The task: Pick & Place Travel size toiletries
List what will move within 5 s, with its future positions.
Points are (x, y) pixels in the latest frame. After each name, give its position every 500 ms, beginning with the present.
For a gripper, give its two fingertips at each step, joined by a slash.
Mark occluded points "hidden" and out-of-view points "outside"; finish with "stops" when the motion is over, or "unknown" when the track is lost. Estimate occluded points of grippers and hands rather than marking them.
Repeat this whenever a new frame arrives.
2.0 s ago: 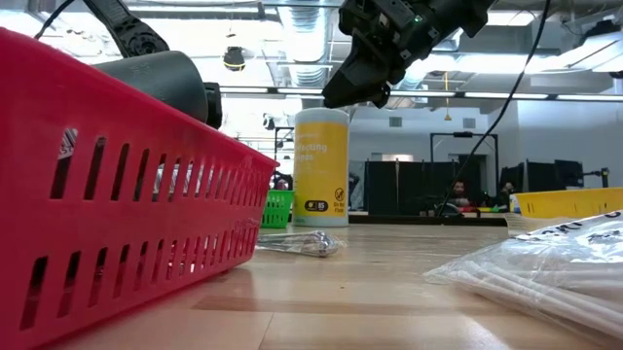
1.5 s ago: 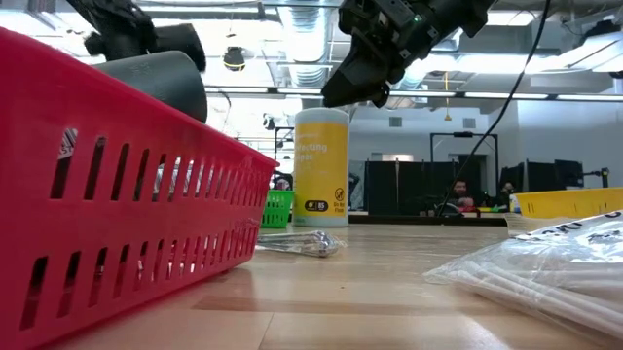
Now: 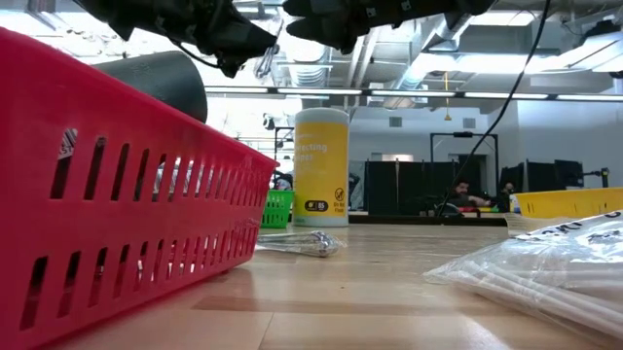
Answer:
small clear packet of silver items: (270, 52) (274, 38) (287, 39) (293, 35) (293, 34) (294, 32) (342, 43) (403, 58) (475, 69) (545, 85) (573, 115)
robot's left gripper: (279, 42)/(278, 38) (285, 19)/(284, 15) (296, 25)/(295, 21) (301, 22)/(300, 18) (302, 16)/(301, 12) (303, 16)/(301, 10) (302, 30)/(299, 16) (294, 17)/outside outside outside outside
robot's right gripper: (283, 8)/(286, 28) (282, 7)/(287, 25) outside/(284, 14) (281, 5)/(283, 11) (281, 6)/(283, 14) (281, 4)/(282, 9) (289, 15)/(289, 20) (352, 19)/(351, 26) (454, 75)/(454, 79) (522, 91)/(525, 94) (546, 122)/(550, 124)

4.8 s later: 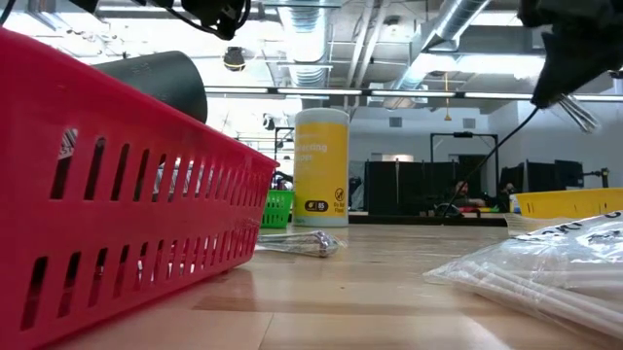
small clear packet of silver items: (568, 104) (581, 132) (594, 160) (604, 182) hidden hidden hidden hidden hidden hidden hidden
robot's left gripper: outside outside outside outside outside (259, 80)/(250, 74) (226, 162)/(220, 161) (222, 177)/(213, 176) (211, 224)/(194, 228) (211, 233)/(200, 236) (204, 236)/(201, 237)
robot's right gripper: (533, 107)/(536, 109) (559, 138)/(565, 139) (566, 162)/(572, 163) (570, 188)/(576, 188) (566, 192)/(577, 190) (490, 122)/(496, 134) (449, 83)/(451, 97) (444, 77)/(445, 91) stops

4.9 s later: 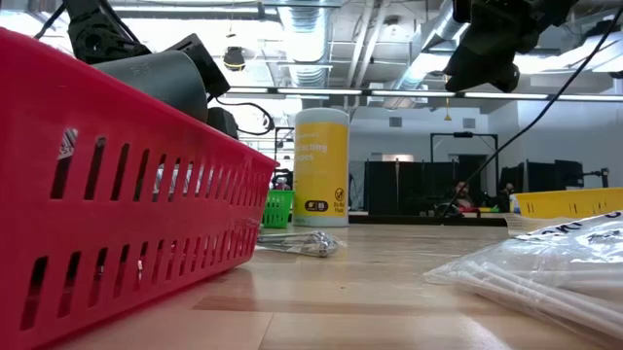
slim dark toiletry packet: hidden hidden (268, 111) (290, 24) (293, 10) hidden hidden hidden hidden (359, 11) (428, 37)
robot's left gripper: (205, 236)/(202, 236) (208, 224)/(205, 225) (254, 117)/(253, 116) (280, 47)/(280, 44) (285, 28)/(285, 26) (289, 5)/(289, 3) (320, 7)/(320, 4) (334, 7)/(334, 5) (334, 11)/(334, 7) (324, 32)/(324, 17) (292, 46)/(290, 33)
robot's right gripper: (444, 77)/(445, 90) (444, 77)/(445, 90) (405, 54)/(404, 67) (357, 14)/(357, 26) outside/(338, 6) outside outside outside outside outside (403, 58)/(403, 58)

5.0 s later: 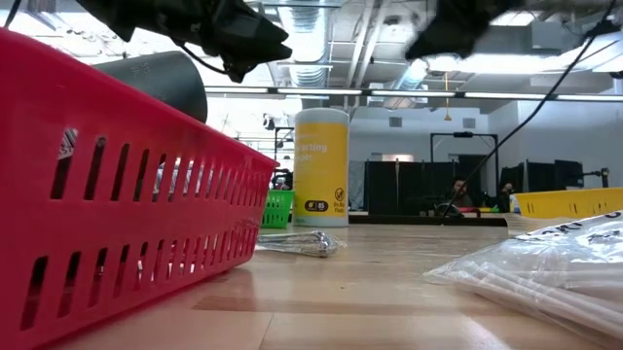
slim dark toiletry packet: (428, 37) (522, 103) (572, 157) (592, 179) hidden hidden hidden hidden hidden hidden hidden
robot's left gripper: (292, 46)/(290, 33) (291, 41)/(288, 28) (291, 41)/(288, 29) (289, 45)/(286, 33) (288, 49)/(285, 37) (266, 86)/(263, 75) (179, 166)/(177, 162) (123, 183)/(120, 180) (93, 185)/(100, 184) (59, 208)/(69, 208) (60, 219)/(63, 218)
robot's right gripper: (403, 58)/(403, 58) (507, 128)/(507, 128) (569, 175)/(569, 175) (602, 200)/(603, 200) (604, 200)/(608, 201) (560, 157)/(564, 161) (514, 132)/(516, 139) (506, 139)/(507, 146) stops

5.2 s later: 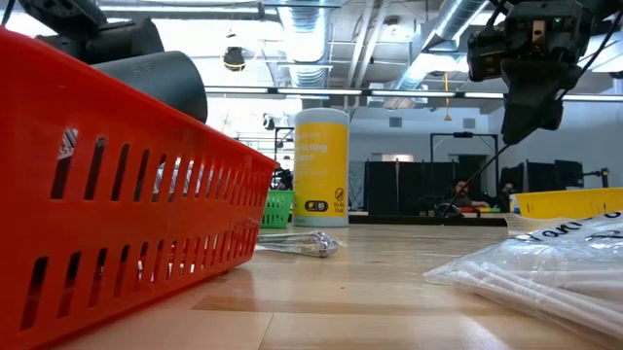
robot's left gripper: (67, 210)/(68, 210) (70, 157)/(70, 157) outside outside outside outside outside outside outside (124, 26)/(117, 16) (184, 3)/outside
robot's right gripper: (505, 138)/(505, 145) (498, 133)/(498, 141) (498, 133)/(498, 141) (497, 133)/(497, 140) (494, 134)/(494, 141) (494, 134)/(493, 141) (494, 134)/(493, 141) (494, 134)/(494, 141) (510, 131)/(508, 139) (591, 135)/(578, 146) (586, 192)/(564, 203)

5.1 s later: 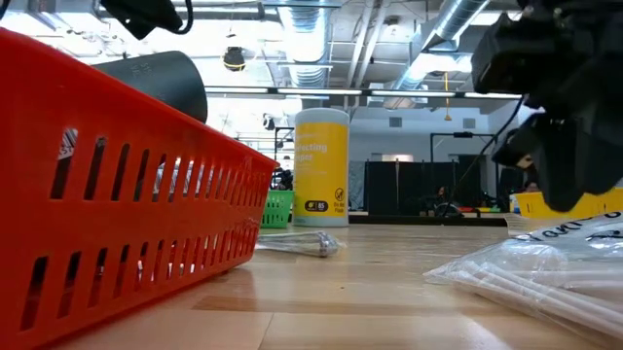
clear bag of white cotton balls: (567, 238) (567, 238) (567, 249) (506, 174) (405, 95) (335, 30) (315, 2) (313, 1) (310, 0) (307, 2) (301, 8)
labelled zip bag of cotton swabs: (553, 276) (553, 276) (547, 275) (539, 273) (533, 271) stops
robot's left gripper: (182, 13)/(176, 4) (184, 25)/(179, 16) (186, 23)/(181, 15) (191, 19)/(186, 10) (214, 10)/(212, 2) outside (253, 9)/outside outside outside outside outside
robot's right gripper: (589, 199)/(559, 213) (566, 246)/(525, 258) (559, 259)/(556, 260) (499, 195)/(498, 195) (361, 87)/(361, 88) (311, 13)/(311, 13) outside outside outside outside outside

